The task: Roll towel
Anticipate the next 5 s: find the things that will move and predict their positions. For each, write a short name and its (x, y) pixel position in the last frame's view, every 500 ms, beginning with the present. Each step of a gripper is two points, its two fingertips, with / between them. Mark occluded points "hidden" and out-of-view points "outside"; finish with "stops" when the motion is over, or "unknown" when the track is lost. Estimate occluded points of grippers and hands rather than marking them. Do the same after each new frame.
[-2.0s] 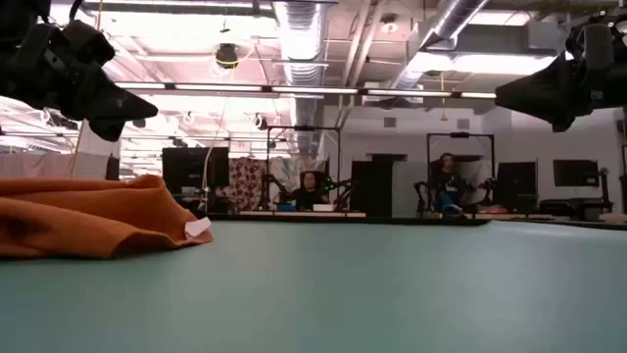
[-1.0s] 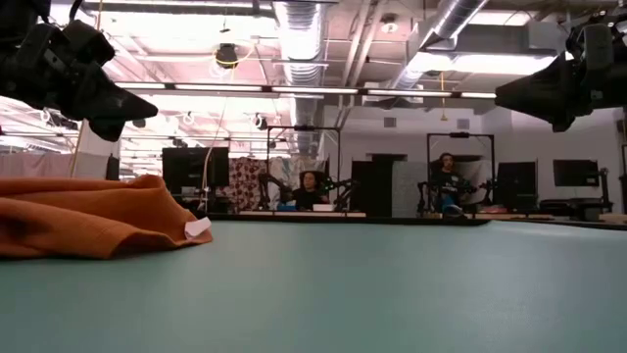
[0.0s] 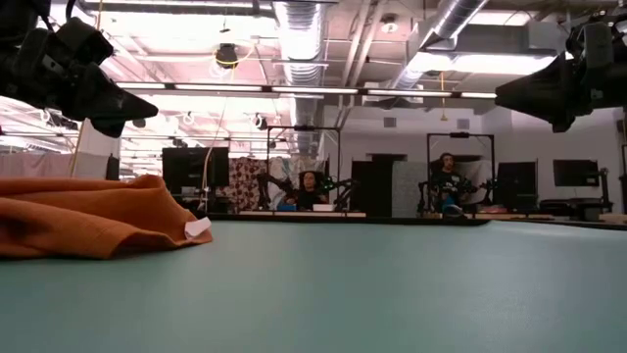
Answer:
orange towel: (88, 218) (88, 218) (88, 218) (88, 218) (88, 218) (88, 218) (88, 218) (85, 210) (97, 181) (166, 165) (195, 164)
robot's left gripper: (154, 111)/(154, 111) (153, 41)/(153, 40) (173, 51)/(165, 39) (96, 109)/(86, 98) outside outside outside outside (197, 35)/(197, 35) outside outside
robot's right gripper: (494, 93)/(494, 102) (492, 96)/(493, 103) (492, 98)/(493, 105) (492, 98)/(493, 105) (492, 98)/(493, 105) (492, 98)/(493, 105) (492, 98)/(493, 105) (492, 98)/(493, 105) (492, 89)/(492, 101) (487, 94)/(484, 105) (424, 95)/(421, 100)

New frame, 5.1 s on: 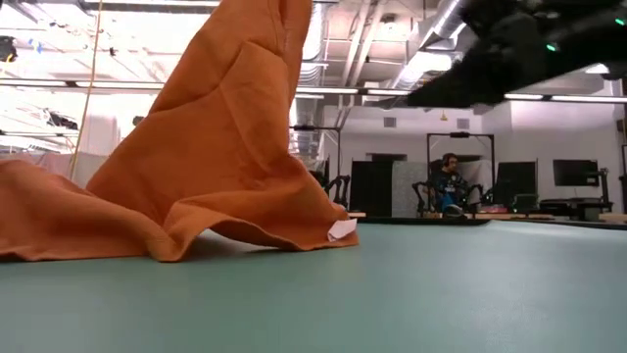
orange towel: (199, 165) (199, 164) (198, 164) (199, 163) (260, 159) (326, 155) (389, 143) (371, 133) (411, 151) (441, 155) (436, 157)
robot's left gripper: outside outside outside outside outside (266, 28)/(266, 28) (271, 44)/(271, 44) (266, 27)/(266, 27) (247, 20)/(247, 20) (334, 82)/(336, 84) (374, 122)/(382, 133)
robot's right gripper: (402, 93)/(399, 97) (315, 77)/(309, 85) (272, 104)/(268, 110) (276, 126)/(276, 126) (330, 129)/(330, 129) (400, 43)/(401, 43) (419, 26)/(419, 26) (432, 15)/(432, 15) (432, 0)/(433, 0) (431, 0)/outside (433, 5)/(433, 5)

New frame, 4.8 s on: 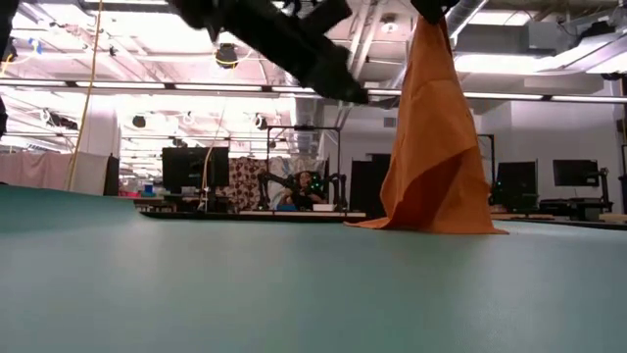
orange towel: (436, 157) (436, 157) (436, 157) (436, 157) (435, 157) (435, 157) (435, 157) (434, 157) (428, 161) (381, 155) (319, 126)
robot's left gripper: (359, 98)/(366, 103) (411, 133)/(423, 149) (422, 162)/(431, 180) (419, 101)/(419, 101) (406, 85)/(406, 85) (434, 159)/(441, 180) (409, 171)/(420, 192) (386, 177)/(392, 185) (386, 137)/(386, 137) (307, 71)/(307, 71) outside
robot's right gripper: (432, 3)/(433, 3) (433, 5)/(433, 5) (433, 5)/(433, 5) (433, 7)/(434, 7) (434, 10)/(435, 9) (435, 11)/(435, 10) (434, 12)/(435, 11) (434, 13)/(435, 12) (438, 15)/(438, 14) (440, 30)/(440, 29) outside

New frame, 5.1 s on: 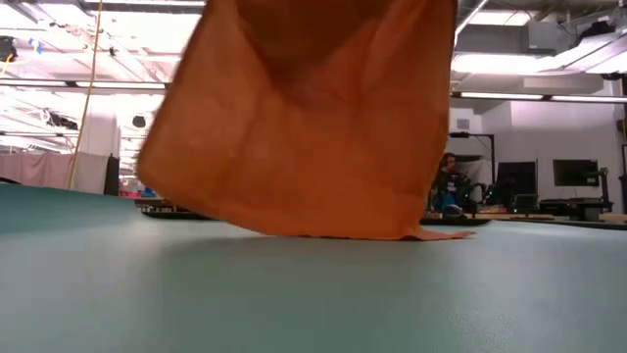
orange towel: (308, 118) (331, 106) (291, 189) (296, 208) (319, 222) (313, 226) (305, 228) (290, 220) (276, 212) (253, 203) (203, 191)
robot's left gripper: outside outside (183, 109)/(183, 109) (161, 163)/(162, 165) (199, 161)/(200, 166) (240, 187)/(238, 191) (234, 203)/(230, 208) (245, 216)/(242, 221) (250, 167)/(250, 167) (209, 103)/(209, 103) (194, 80)/(194, 80)
robot's right gripper: outside outside (389, 124)/(390, 124) (385, 165)/(389, 164) (383, 165)/(391, 161) (384, 166)/(392, 161) (384, 166)/(392, 161) (384, 166)/(392, 161) (387, 176)/(395, 172) (397, 194)/(403, 191) (363, 181)/(371, 178)

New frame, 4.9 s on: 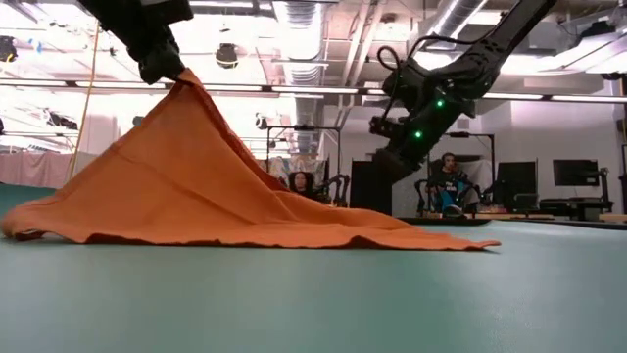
orange towel: (205, 191) (195, 192) (193, 192) (193, 192) (194, 191) (194, 191) (198, 190) (218, 187) (238, 184) (253, 189) (262, 199)
robot's left gripper: (194, 80)/(194, 80) (175, 90)/(176, 90) (176, 92)/(176, 92) (176, 92)/(176, 92) (178, 89)/(178, 89) (179, 90)/(179, 90) (178, 90)/(178, 90) (180, 91)/(180, 91) (179, 84)/(179, 84) (180, 95)/(180, 95) (162, 137)/(162, 137)
robot's right gripper: (369, 187)/(377, 183) (350, 198)/(356, 194) (341, 215)/(348, 211) (349, 218)/(350, 218) (345, 176)/(346, 175) (337, 213)/(342, 207) (327, 222)/(331, 219) (343, 181)/(343, 181) (373, 140)/(373, 140) (368, 157)/(368, 157) (381, 153)/(381, 153)

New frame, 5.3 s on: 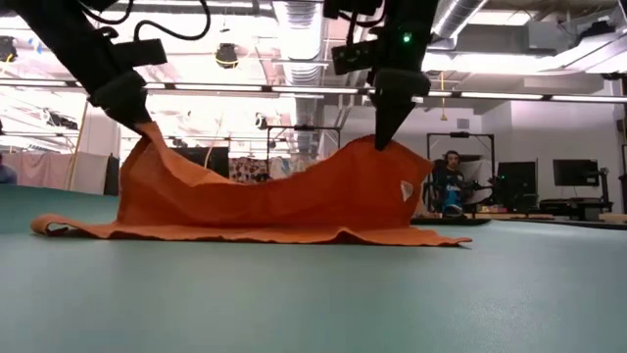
orange towel: (268, 202) (266, 203) (261, 205) (245, 216) (237, 225) stops
robot's left gripper: (162, 139)/(162, 139) (139, 132)/(139, 132) (119, 141)/(119, 141) (104, 147)/(104, 146) (105, 124)/(106, 119) (125, 130)/(128, 130) (157, 165)/(159, 166) (152, 206)/(151, 208) (144, 216)/(143, 218) (140, 211)/(140, 211) (157, 190)/(157, 190)
robot's right gripper: (380, 147)/(380, 147) (382, 148)/(382, 148) (396, 169)/(395, 169) (398, 170)/(391, 167) (383, 174)/(377, 169) (376, 197)/(373, 194) (377, 196)/(372, 194) (385, 198)/(379, 196) (385, 198)/(378, 196) (384, 198)/(379, 197) (408, 202)/(407, 207)

